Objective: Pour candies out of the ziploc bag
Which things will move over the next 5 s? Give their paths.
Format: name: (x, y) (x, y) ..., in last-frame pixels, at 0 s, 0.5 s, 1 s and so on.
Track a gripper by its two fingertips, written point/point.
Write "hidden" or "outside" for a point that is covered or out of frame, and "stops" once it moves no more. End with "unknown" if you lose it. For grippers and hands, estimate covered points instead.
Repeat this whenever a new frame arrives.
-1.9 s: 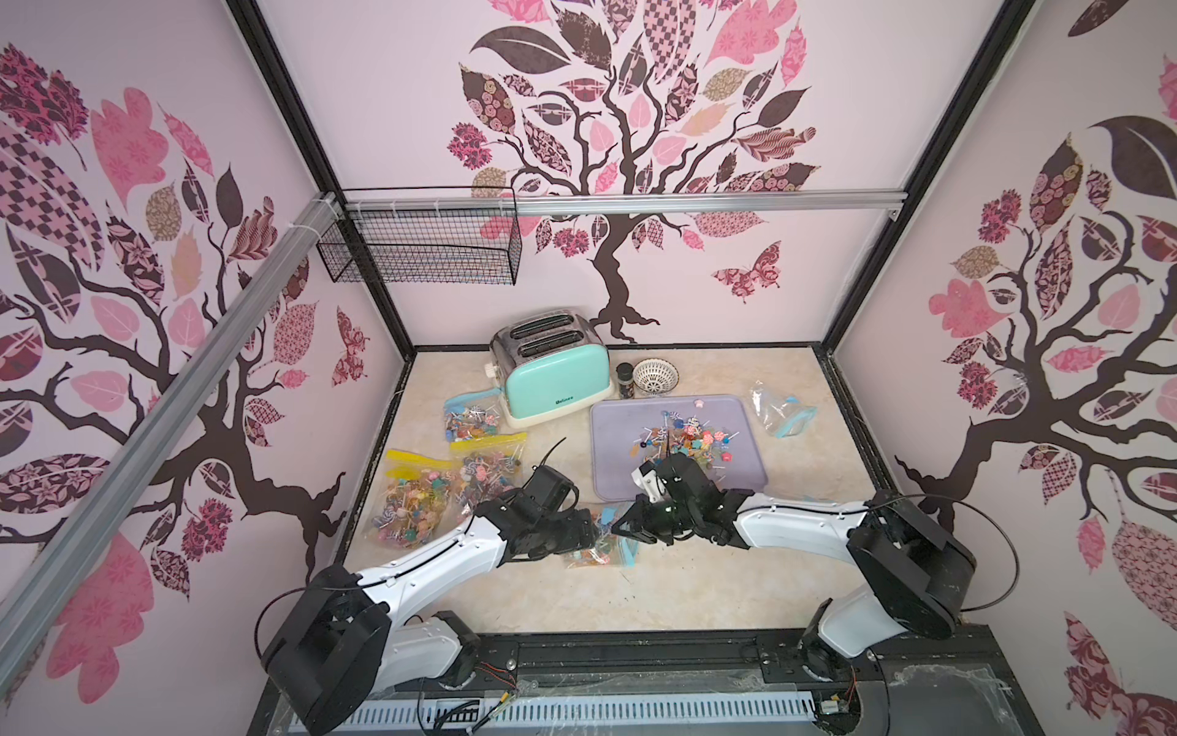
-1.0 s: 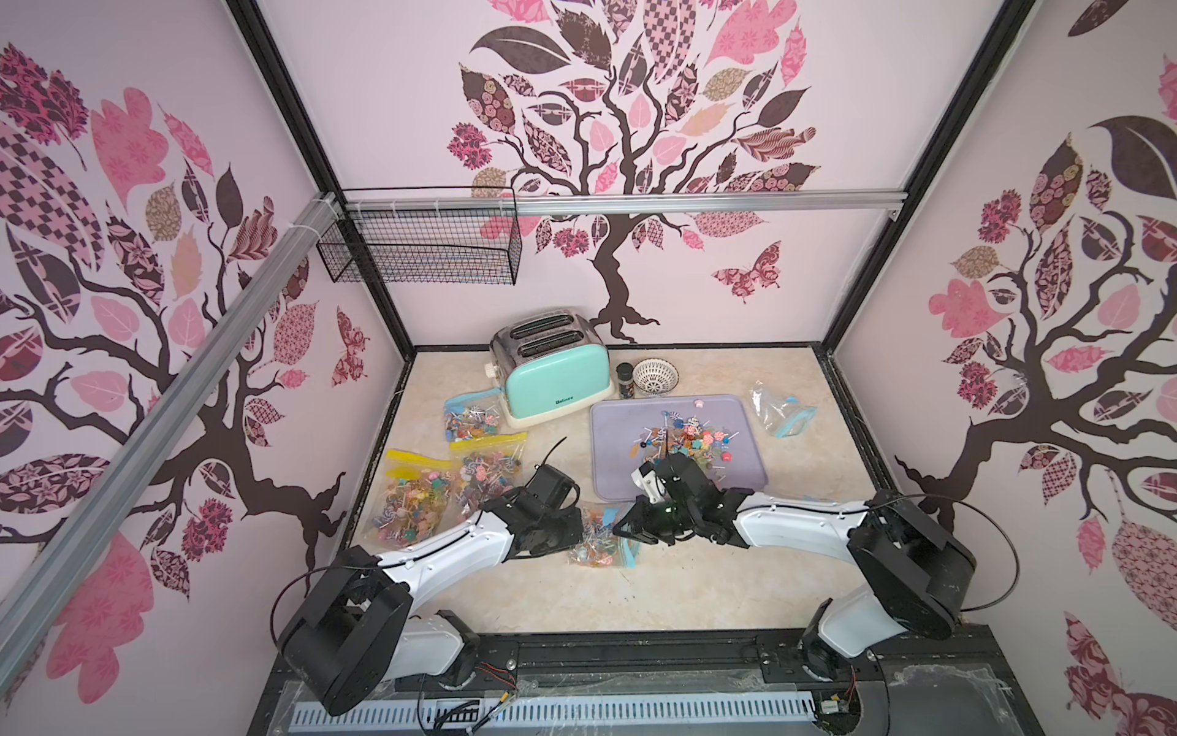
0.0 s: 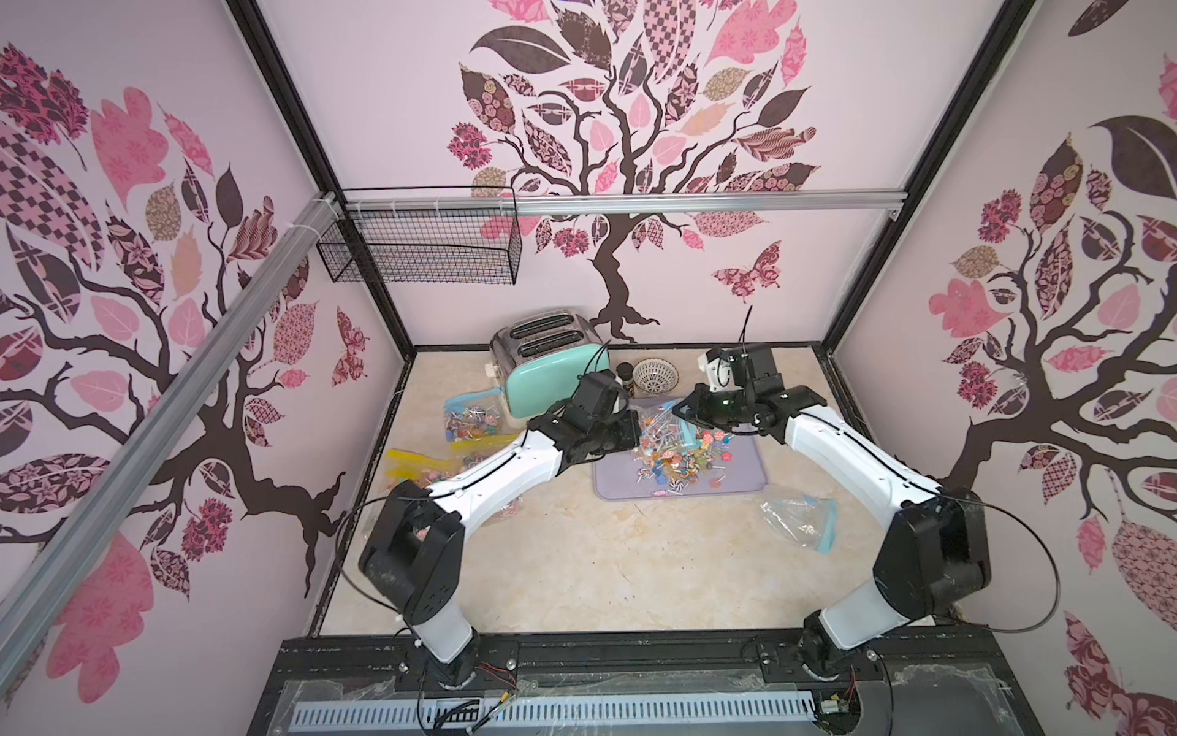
blue-zip candy bag: (666, 431) (680, 432) (695, 434) (703, 440) (715, 469) (763, 592) (736, 570) (726, 578) (730, 587) (746, 587) (752, 585)
robot's left gripper: (638, 432)/(639, 432) (665, 421)/(666, 421) (686, 410)/(687, 410) (692, 400)/(692, 400) (726, 438)/(727, 439) (770, 557)/(770, 557) (696, 536)/(729, 554) (614, 470)/(662, 478) (472, 455)/(513, 435) (460, 467)/(496, 446) (501, 472)/(537, 457)
robot's right gripper: (675, 408)/(676, 408) (701, 413)/(702, 413) (694, 408)/(714, 418) (703, 412)/(731, 425) (765, 386)/(800, 401) (805, 371)/(843, 390) (787, 392)/(823, 410) (699, 480)/(712, 483) (663, 561)/(675, 560) (702, 545)/(718, 545) (720, 503)/(739, 505)

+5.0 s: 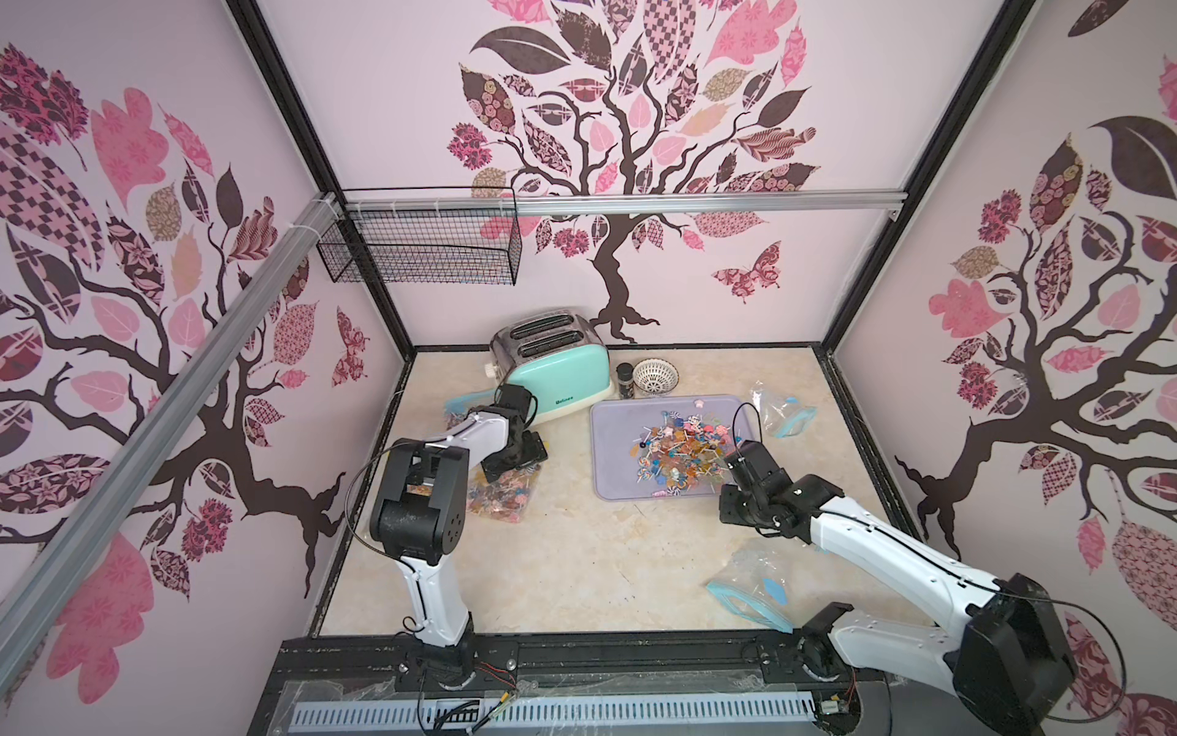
yellow-zip candy bag: (504, 484) (537, 523) (554, 537) (548, 537) (548, 534) (563, 542) (575, 549) stops
robot's left gripper: (501, 472)/(536, 457) (544, 517)/(583, 519) (550, 515)/(594, 529) (545, 511)/(567, 515) (556, 508)/(563, 508) (604, 510)/(606, 511) (605, 521)/(631, 532) (594, 552)/(607, 557) (591, 548)/(600, 550) (600, 544)/(607, 546) (600, 546)/(604, 547)
robot's right gripper: (720, 503)/(739, 505) (712, 476)/(730, 477) (710, 477)/(729, 479) (717, 478)/(734, 478) (717, 478)/(732, 478) (717, 478)/(732, 478) (716, 479)/(732, 479) (713, 482)/(727, 481) stops

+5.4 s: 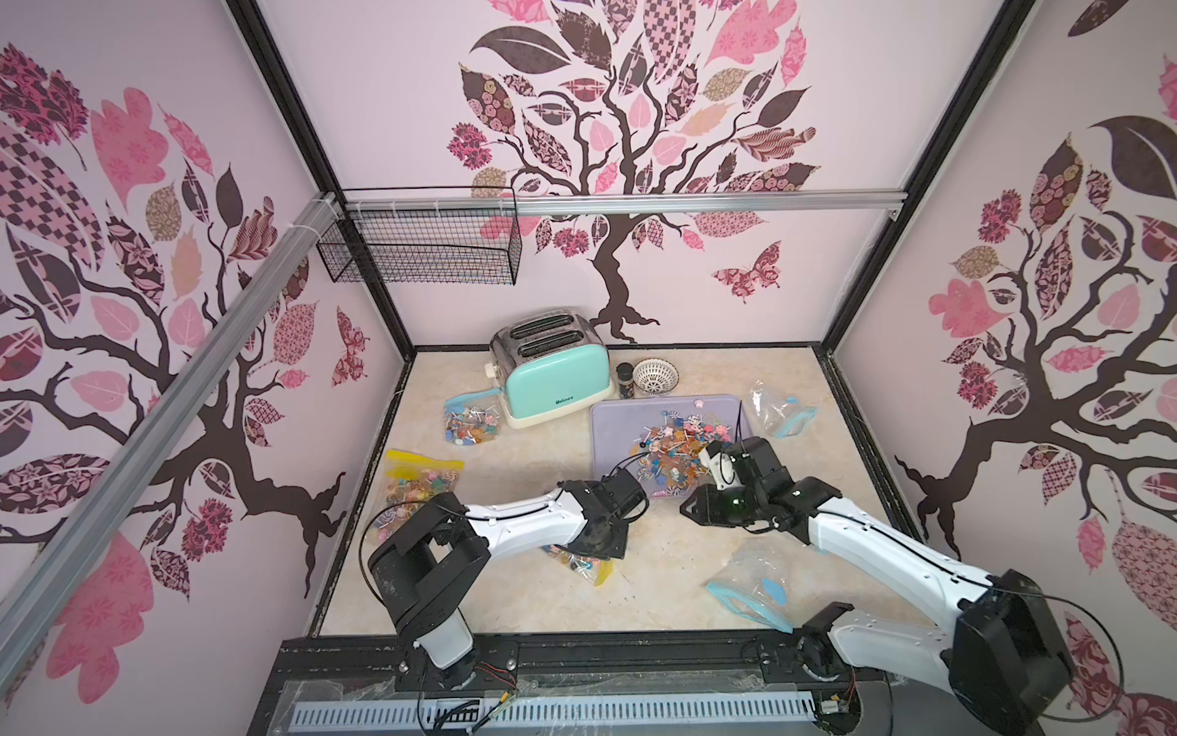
yellow-zip candy bag: (579, 550) (583, 550) (583, 550) (583, 548) (582, 547) (582, 546) (584, 545) (586, 543) (593, 531) (600, 520) (603, 522)
robot's left gripper: (606, 549)/(607, 549) (614, 552)/(614, 552) (611, 550)/(612, 550) (608, 545)/(608, 545) (604, 544)/(605, 544) (604, 543)/(607, 544) (606, 545)/(610, 545) (607, 540)/(608, 540) (601, 529)/(602, 528) (613, 511)/(614, 511) (618, 518)/(619, 518)
robot's right gripper: (679, 508)/(691, 509) (636, 538)/(647, 541) (620, 534)/(629, 537) (614, 534)/(622, 536) (612, 535)/(615, 536) (612, 536)/(612, 536) (613, 537)/(613, 537) (618, 533)/(618, 533) (624, 531)/(624, 531) (641, 522)/(642, 523) (624, 490)/(646, 500)

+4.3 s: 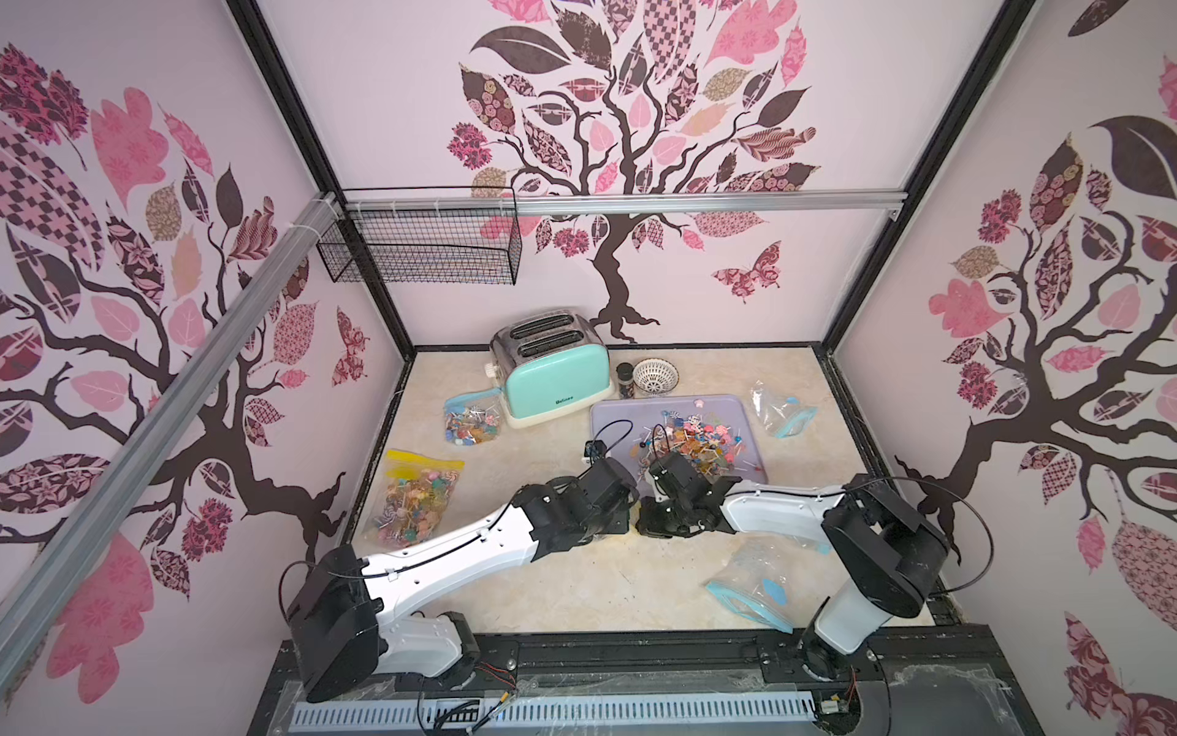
yellow-zip candy bag: (600, 519) (602, 521) (604, 523) (602, 526) (598, 529) (596, 529) (596, 528) (603, 519) (639, 476) (675, 432) (691, 432)
robot's left gripper: (616, 507)/(616, 507) (616, 517)/(617, 517) (618, 518)/(619, 518) (579, 509)/(619, 514) (531, 506)/(572, 493) (552, 510)/(574, 499) (560, 502)/(567, 499) (563, 499)/(563, 498) (582, 486)/(582, 486) (630, 431)/(631, 431) (653, 423)/(654, 423)
robot's right gripper: (637, 524)/(637, 524) (635, 495)/(659, 499) (610, 500)/(632, 517) (605, 501)/(619, 514) (615, 518)/(615, 518) (616, 519)/(616, 520) (615, 519)/(616, 519) (617, 515)/(617, 515) (640, 457)/(640, 457) (698, 400)/(698, 400) (717, 401)/(718, 401)

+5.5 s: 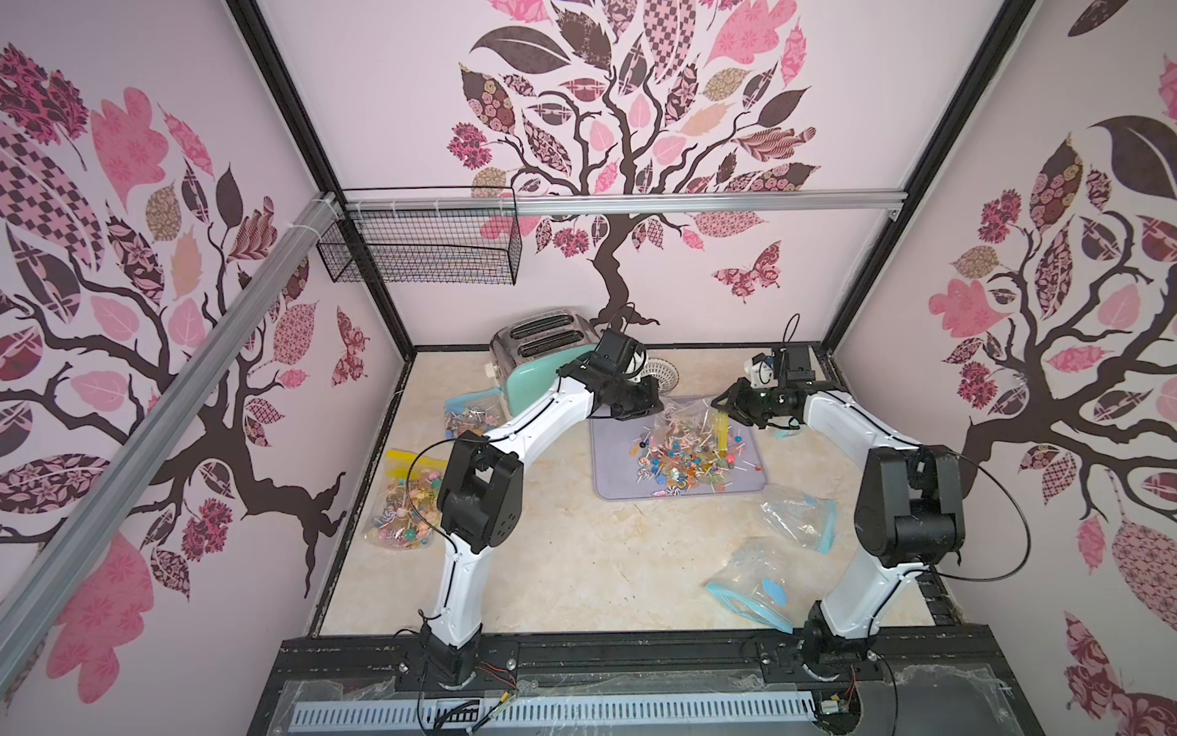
yellow-zip candy bag: (686, 432) (683, 435) (679, 436) (668, 434) (652, 430) (634, 423) (640, 435) (652, 434) (652, 429) (649, 425) (644, 417)
robot's left gripper: (660, 406)/(660, 405) (656, 409)/(657, 409) (654, 398)/(655, 398) (644, 391)/(645, 391) (634, 384)/(635, 384) (633, 381)/(633, 381) (641, 388)/(642, 388) stops
robot's right gripper: (714, 400)/(721, 405) (711, 405)/(724, 414) (708, 406)/(724, 419) (706, 411)/(724, 425) (705, 411)/(724, 425) (705, 410)/(724, 425) (704, 411)/(724, 426) (685, 425)/(703, 436) (672, 453)/(687, 459) (622, 478)/(633, 479) (639, 410)/(658, 413)

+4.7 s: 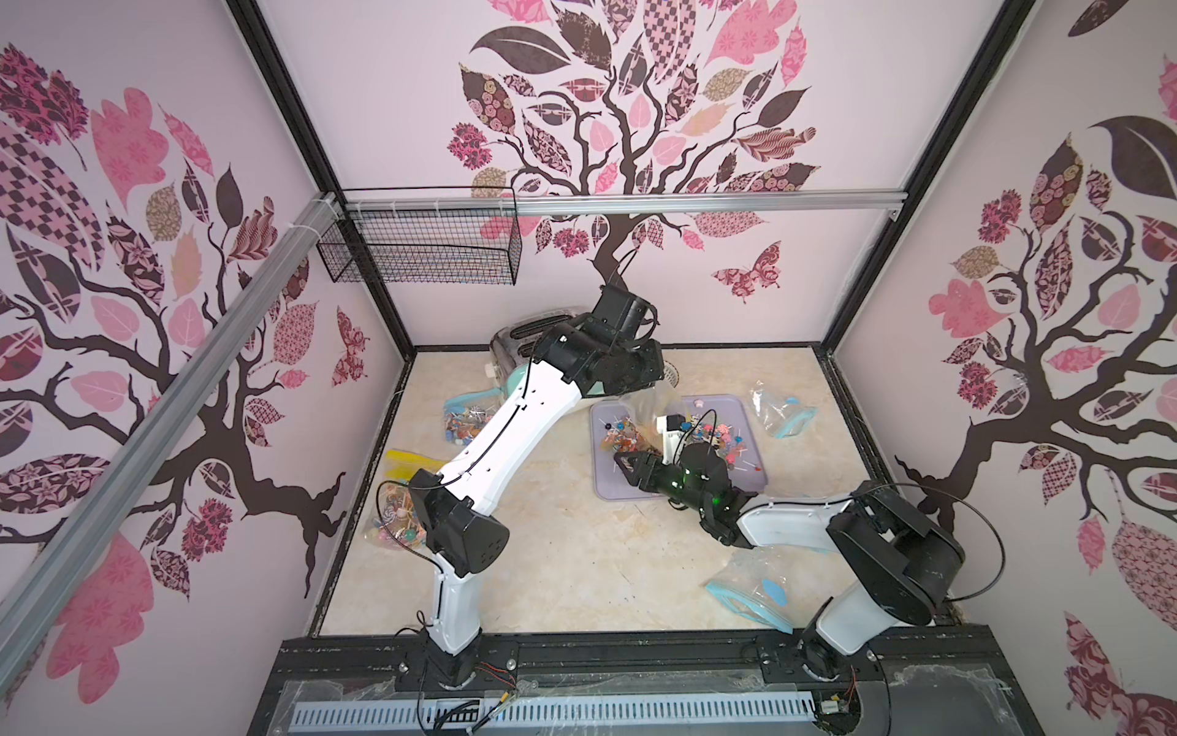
yellow-zip candy bag: (645, 418) (644, 417) (642, 416) (640, 420) (632, 421) (625, 416) (623, 407) (660, 386) (743, 428) (810, 462) (811, 462)
robot's left gripper: (654, 372)/(654, 372) (640, 387)/(641, 387) (637, 382)/(638, 382) (639, 384)/(640, 383) (644, 382)/(645, 381) (645, 377)/(646, 377) (647, 374)/(652, 372) (604, 378)/(645, 369) (521, 398)/(569, 385) (482, 430)/(527, 410) (451, 437)/(491, 412)
robot's right gripper: (619, 453)/(632, 454) (648, 402)/(670, 405) (648, 424)/(678, 422) (656, 439)/(694, 417) (638, 433)/(671, 403) (630, 422)/(651, 403) (640, 406)/(640, 406) (684, 395)/(684, 395) (821, 398)/(821, 398) (799, 457)/(833, 453) (797, 407)/(850, 412)

